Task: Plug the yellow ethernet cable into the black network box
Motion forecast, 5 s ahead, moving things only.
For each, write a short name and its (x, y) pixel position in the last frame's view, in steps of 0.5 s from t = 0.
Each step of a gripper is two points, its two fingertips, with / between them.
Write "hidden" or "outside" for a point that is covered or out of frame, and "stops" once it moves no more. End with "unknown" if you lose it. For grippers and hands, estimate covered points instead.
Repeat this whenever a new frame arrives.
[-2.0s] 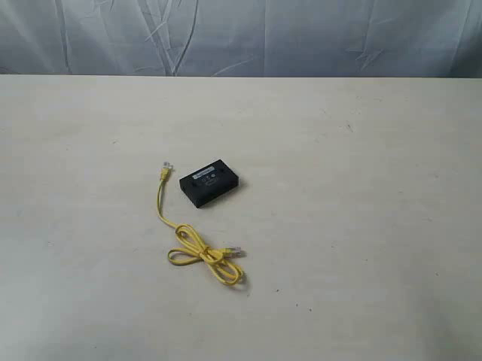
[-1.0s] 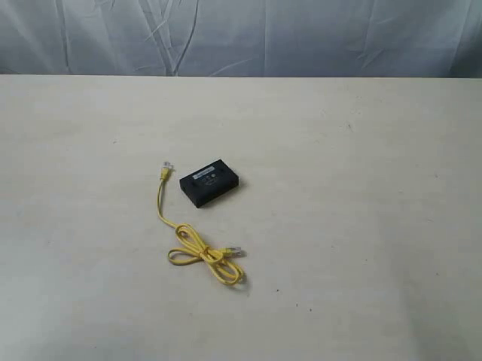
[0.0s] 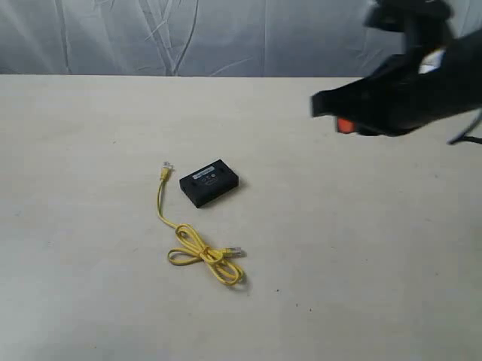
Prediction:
yellow ethernet cable: (200, 244) (200, 244) (200, 244) (200, 244) (213, 232) (249, 202) (287, 202) (303, 212) (318, 222) (333, 233) (339, 235)
robot's left gripper: outside outside outside outside outside outside outside outside outside outside (155, 139)/(156, 139)
robot's right gripper: (340, 128)/(340, 128) (145, 170)/(145, 170) (152, 175)/(158, 175) (149, 192)/(171, 189) (160, 188)/(162, 188) (181, 157)/(183, 156) (221, 162)/(222, 162) (225, 177)/(227, 176) (253, 216)/(254, 215) (256, 224)/(257, 223) (257, 226)/(259, 225)

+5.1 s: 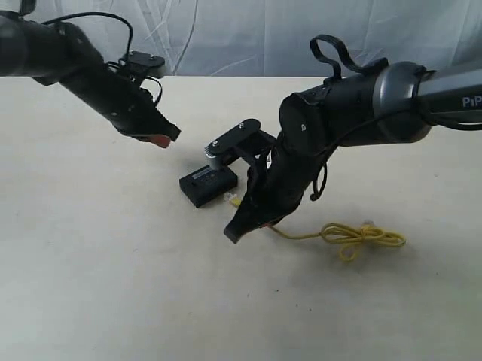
yellow ethernet cable: (340, 234) (350, 231) (344, 227) (339, 222) (341, 218) (344, 214) (343, 213) (342, 213) stops
black network box: (209, 183) (209, 184) (211, 186) (213, 187) (213, 187) (214, 188) stops
robot's left gripper: (170, 145)/(171, 145) (208, 172)/(208, 172) (212, 174)/(212, 174) stops
robot's right gripper: (256, 223)/(257, 222) (267, 228)/(268, 226) (266, 229)/(267, 227) (256, 216)/(257, 215) (261, 212)/(262, 211) (267, 218)/(268, 216) (265, 214)/(266, 212) stops

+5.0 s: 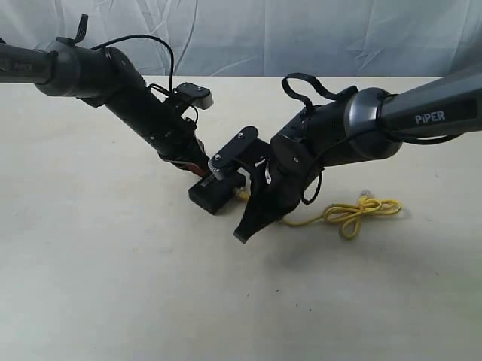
robot's left gripper: (213, 178)/(213, 178) (209, 175)/(209, 175) (129, 108)/(129, 108) outside outside outside outside outside outside outside outside
robot's right gripper: (265, 213)/(266, 211) (254, 206)/(258, 202) (326, 177)/(327, 177) (447, 160)/(448, 160) outside outside outside outside stops

